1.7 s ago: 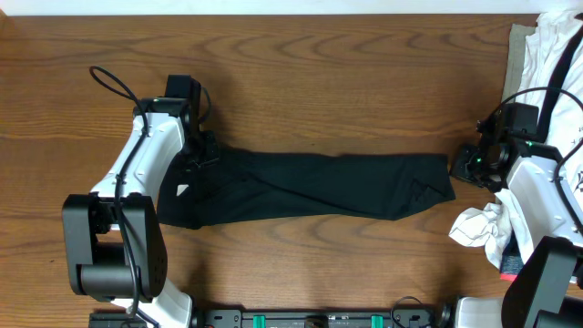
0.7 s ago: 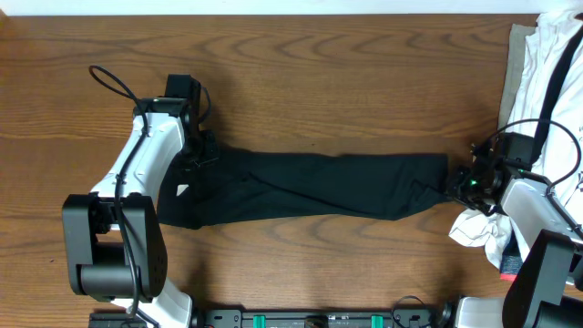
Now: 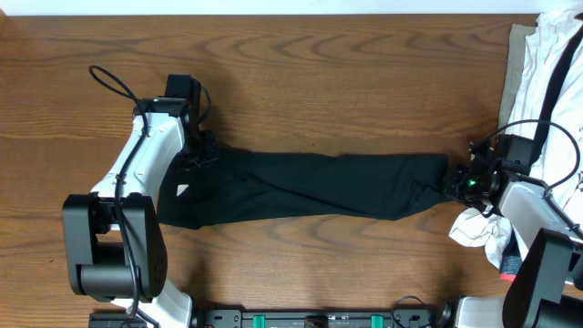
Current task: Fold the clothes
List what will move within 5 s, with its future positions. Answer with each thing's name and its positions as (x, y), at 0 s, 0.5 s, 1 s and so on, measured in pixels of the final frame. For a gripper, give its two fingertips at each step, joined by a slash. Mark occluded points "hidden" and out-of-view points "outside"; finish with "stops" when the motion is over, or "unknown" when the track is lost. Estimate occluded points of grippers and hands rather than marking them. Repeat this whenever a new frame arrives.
robot's right gripper: (441, 181)/(448, 186) (444, 179)/(447, 181) (443, 176)/(448, 179) (440, 178)/(447, 182) (441, 178)/(442, 178) (440, 176)/(440, 176) (444, 164)/(444, 164) (446, 155)/(446, 155) (445, 154)/(445, 154) (445, 152)/(453, 156) (403, 149)/(408, 149)

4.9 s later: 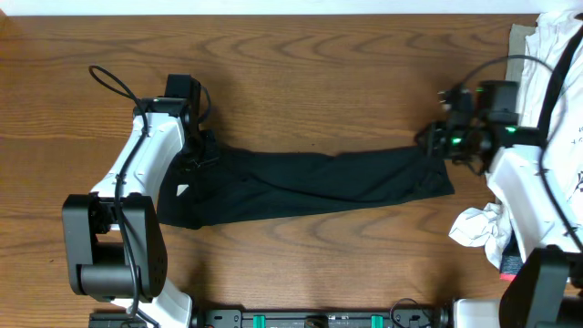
robot's left gripper: (195, 166)/(208, 162) (195, 166)/(208, 162) (195, 166)/(208, 162) (195, 164)/(208, 160) (195, 135)/(199, 134) (236, 151)/(241, 150) (249, 168)/(254, 168) (251, 164)/(256, 164) (251, 177)/(252, 176) (243, 201)/(244, 201) (242, 192)/(245, 191)
robot's right gripper: (416, 139)/(422, 140) (395, 176)/(398, 176) (425, 195)/(427, 195) (454, 199)/(456, 199) (435, 168)/(438, 168) (423, 165)/(430, 166) stops

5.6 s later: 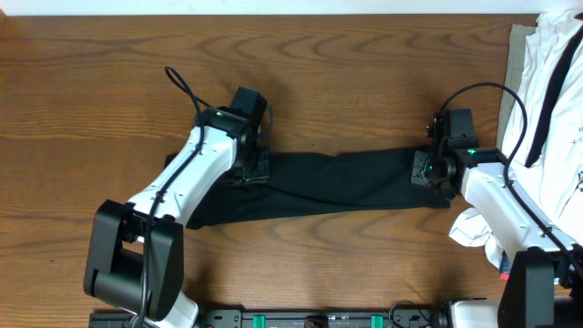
robot's left gripper: (246, 177)/(263, 176) (246, 183)/(262, 183) (250, 195)/(251, 195) (243, 210)/(244, 210) (234, 217)/(248, 217) (237, 190)/(256, 189) (225, 169)/(232, 169) (209, 161)/(212, 160) stops
robot's right gripper: (420, 172)/(429, 173) (420, 171)/(429, 173) (420, 171)/(429, 173) (420, 171)/(429, 173) (420, 171)/(429, 173) (420, 170)/(429, 172) (419, 170)/(430, 172) (426, 154)/(444, 156) (437, 151)/(454, 152) (433, 154)/(442, 155) (438, 161)/(455, 165)

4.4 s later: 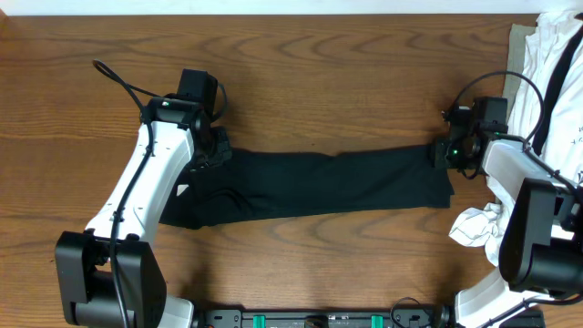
black garment: (296, 184) (298, 185) (299, 185) (301, 186) (301, 186) (304, 185) (318, 181) (326, 178) (313, 180) (301, 181) (298, 181)
robot's left gripper: (208, 160)/(214, 158) (208, 162)/(214, 160) (208, 162)/(214, 160) (206, 163)/(214, 161) (206, 163)/(214, 161) (206, 163)/(214, 161) (207, 159)/(215, 158) (194, 155)/(207, 152) (157, 152)/(169, 145) stops
robot's right gripper: (432, 154)/(445, 154) (436, 158)/(453, 161) (439, 165)/(457, 170) (444, 171)/(466, 179) (440, 180)/(458, 187) (443, 182)/(444, 182) (467, 158)/(468, 158) (484, 145)/(484, 145) (433, 133)/(433, 133) (364, 145)/(364, 145) (331, 160)/(333, 160)

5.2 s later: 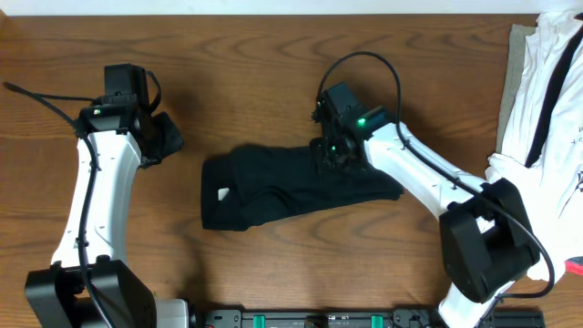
black garment: (297, 181) (297, 181) (297, 181) (297, 181) (316, 178) (364, 168) (369, 166) (362, 166) (351, 168) (340, 171) (336, 172)
robot's left gripper: (156, 150)/(169, 143) (156, 151)/(169, 144) (154, 152)/(171, 142) (154, 151)/(172, 141) (154, 151)/(172, 141) (153, 151)/(172, 141) (153, 151)/(172, 141) (151, 151)/(174, 139) (151, 151)/(174, 139) (151, 151)/(174, 139) (164, 146)/(183, 136)
robot's right gripper: (316, 160)/(326, 159) (336, 161)/(349, 160) (377, 154)/(393, 154) (379, 167)/(398, 168) (398, 163)/(398, 163) (463, 152)/(463, 152) (463, 118)/(463, 118) (385, 133)/(385, 133) (339, 153)/(339, 153) (304, 171)/(317, 168) (293, 169)/(308, 164)

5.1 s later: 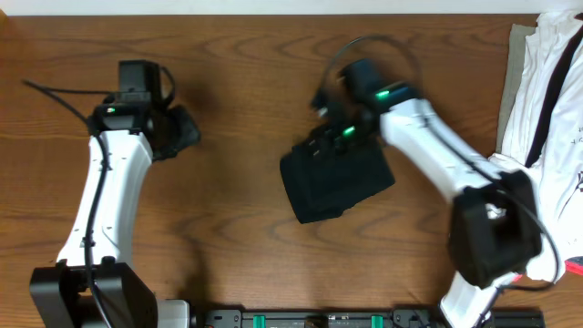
robot's left gripper: (179, 138)/(194, 131) (260, 142)/(261, 142) (294, 153)/(294, 153) (288, 167)/(289, 166) (297, 137)/(297, 137) (301, 159)/(302, 159) (291, 145)/(292, 145) (299, 149)/(300, 149) (318, 185)/(319, 185) (320, 184)/(321, 184) (316, 201)/(316, 201)
robot's right gripper: (308, 153)/(324, 150) (370, 139)/(370, 139) (371, 160)/(371, 160) (370, 174)/(370, 174) (370, 173)/(370, 173) (369, 173)/(369, 173) (370, 158)/(370, 158) (372, 130)/(372, 130) (367, 138)/(367, 138) (364, 139)/(364, 139) (377, 140)/(379, 140)

